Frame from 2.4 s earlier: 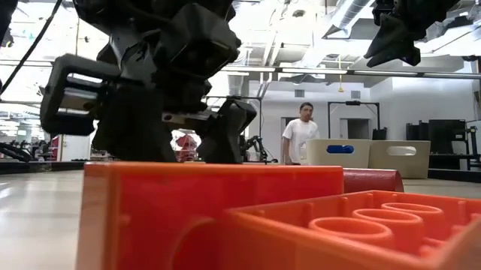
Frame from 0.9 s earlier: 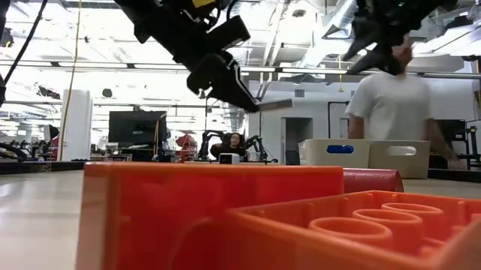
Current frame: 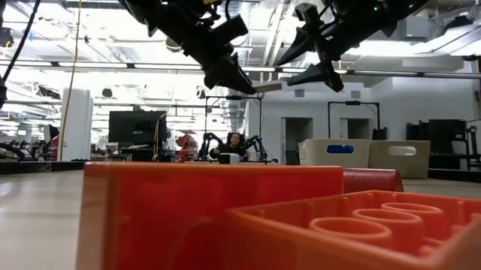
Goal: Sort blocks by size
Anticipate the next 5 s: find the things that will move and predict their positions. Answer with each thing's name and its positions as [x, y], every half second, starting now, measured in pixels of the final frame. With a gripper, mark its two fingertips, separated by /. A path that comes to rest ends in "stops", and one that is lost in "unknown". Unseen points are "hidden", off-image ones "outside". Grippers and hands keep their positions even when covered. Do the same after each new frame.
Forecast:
thin wooden block: [265, 89] [278, 65] [283, 57] [298, 70] [321, 91] [339, 107] hidden hidden hidden hidden hidden
robot's left gripper: [253, 89]/[254, 92] [265, 72]/[266, 74] [271, 60]/[273, 62] [250, 62]/[258, 62] [221, 77]/[235, 68] [219, 84]/[231, 77] [214, 86]/[226, 81] stops
robot's right gripper: [278, 63]/[287, 83] [268, 61]/[277, 81] [265, 57]/[271, 73] [274, 66]/[276, 72] [300, 84]/[302, 89] [323, 116]/[327, 119] [318, 126]/[326, 130] [309, 121]/[318, 128] [303, 115]/[311, 123] [306, 93]/[310, 104] [366, 86]/[356, 97]

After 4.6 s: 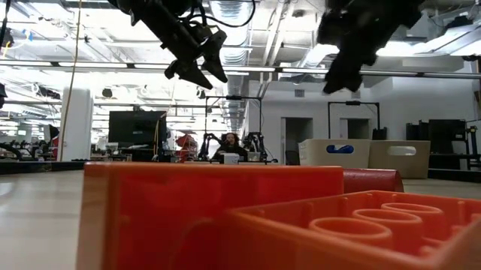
dark red cylinder block: [361, 186] [361, 186] [361, 186] [361, 186] [361, 186] [361, 186] [361, 186] [358, 184] [345, 173] [332, 162] [322, 147]
robot's left gripper: [213, 87]/[226, 82] [213, 88]/[227, 79] [202, 100]/[218, 91] [201, 81]/[199, 64] [234, 109]/[237, 94] [231, 86]/[229, 77] [226, 89]/[226, 81] [207, 94]/[206, 87] [188, 108]/[187, 102] [190, 107]/[189, 99] [193, 103]/[193, 95]
robot's right gripper: [320, 85]/[320, 96] [373, 96]/[363, 105] [366, 101]/[358, 108] [372, 119]/[363, 124] [393, 99]/[390, 115] [390, 42]/[387, 78] [326, 77]/[340, 103] [340, 135]/[359, 151] [339, 186]/[352, 188] [334, 206]/[341, 206] [318, 154]/[324, 154]

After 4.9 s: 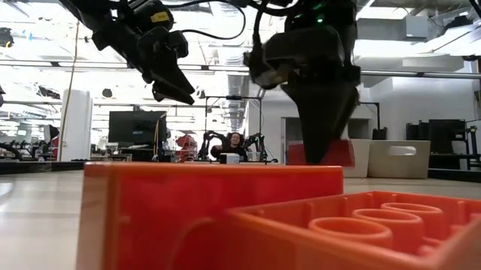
dark red cylinder block: [321, 154] [326, 121] [327, 115] hidden hidden hidden hidden hidden hidden hidden hidden
robot's left gripper: [193, 103]/[193, 95] [192, 104]/[194, 95] [194, 106]/[201, 96] [198, 98]/[208, 86] [198, 97]/[207, 86] [200, 82]/[199, 65] [174, 69]/[150, 52] [146, 103]/[93, 81] [173, 112]/[89, 100] [218, 168]/[129, 162] [205, 239]/[130, 250]
robot's right gripper: [320, 166]/[327, 166] [324, 127]/[330, 129] [320, 116]/[326, 117] [325, 138]/[331, 138] [318, 114]/[325, 117] [295, 90]/[307, 99] [353, 93]/[376, 100] [414, 88]/[445, 91] [406, 87]/[437, 91] [398, 85]/[427, 90] [393, 84]/[421, 90]

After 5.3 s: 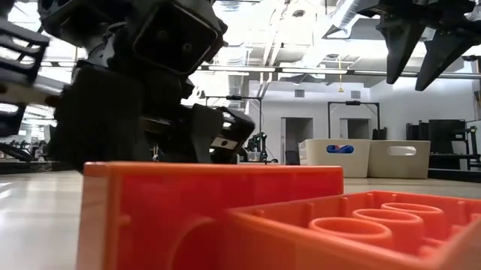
thick wooden block: hidden hidden [259, 88] [272, 64] [277, 59] [277, 57] [274, 61] [277, 64] hidden hidden hidden
robot's left gripper: [188, 245]/[157, 249] [242, 149]/[238, 145] [264, 89]/[266, 81] [274, 70]/[277, 60] [279, 65]/[283, 54] [280, 62]/[284, 52] [279, 67]/[284, 58] [275, 74]/[280, 63] [268, 84]/[278, 64] [265, 88]/[276, 68] [265, 88]/[278, 66]
robot's right gripper: [393, 84]/[421, 90] [383, 65]/[408, 74] [341, 59]/[347, 71] [319, 54]/[311, 60] [309, 70]/[300, 69] [296, 60]/[289, 58] [283, 79]/[279, 77] [277, 84]/[274, 83] [312, 100]/[311, 100] [335, 118]/[338, 117] [332, 118]/[338, 119]

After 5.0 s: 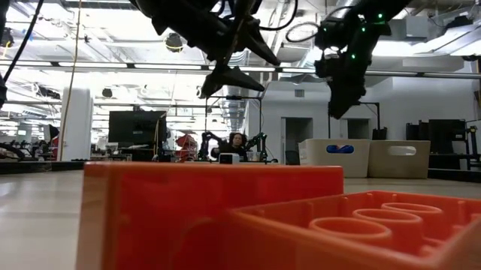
red toy brick: [212, 225] [212, 225] [212, 225] [212, 225] [237, 221] [262, 217] [287, 213] [277, 202] stops
red toy brick: [365, 237] [365, 237] [365, 237] [365, 237] [385, 233] [405, 229] [425, 225] stops
robot's left gripper: [265, 88]/[278, 66] [231, 86]/[234, 65] [197, 87]/[181, 64] [185, 104]/[173, 86] [178, 105]/[167, 88] [176, 73]/[168, 59] [171, 69]/[163, 55] [167, 70]/[158, 56] stops
robot's right gripper: [332, 118]/[338, 119] [326, 87]/[329, 99] outside outside outside/[301, 57] [313, 84]/[253, 120] [317, 210]/[291, 197] [304, 57]/[302, 78] outside outside outside

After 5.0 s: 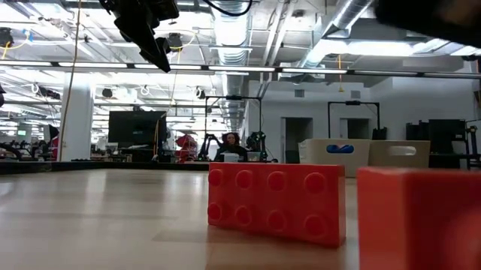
red toy brick: [277, 202] [277, 202] [227, 197] [224, 197] [206, 195] [165, 189] [124, 184] stops
red toy brick: [425, 225] [452, 224] [382, 221] [368, 218] [287, 206] [166, 206] [44, 205] stops
robot's left gripper: [168, 71]/[159, 59] [169, 72]/[161, 61] [169, 74]/[161, 63] [169, 71]/[162, 61] [169, 71]/[162, 61] [129, 75]/[117, 57] [113, 59]/[110, 36] [103, 68]/[108, 27] [60, 146]/[65, 112] [43, 171]/[55, 155] [28, 211]/[35, 208]
robot's right gripper: outside outside [451, 178]/[429, 182] outside [351, 178]/[338, 182] [326, 141]/[325, 144] [313, 105]/[315, 104] [302, 102]/[302, 101] [320, 91]/[320, 91] stops

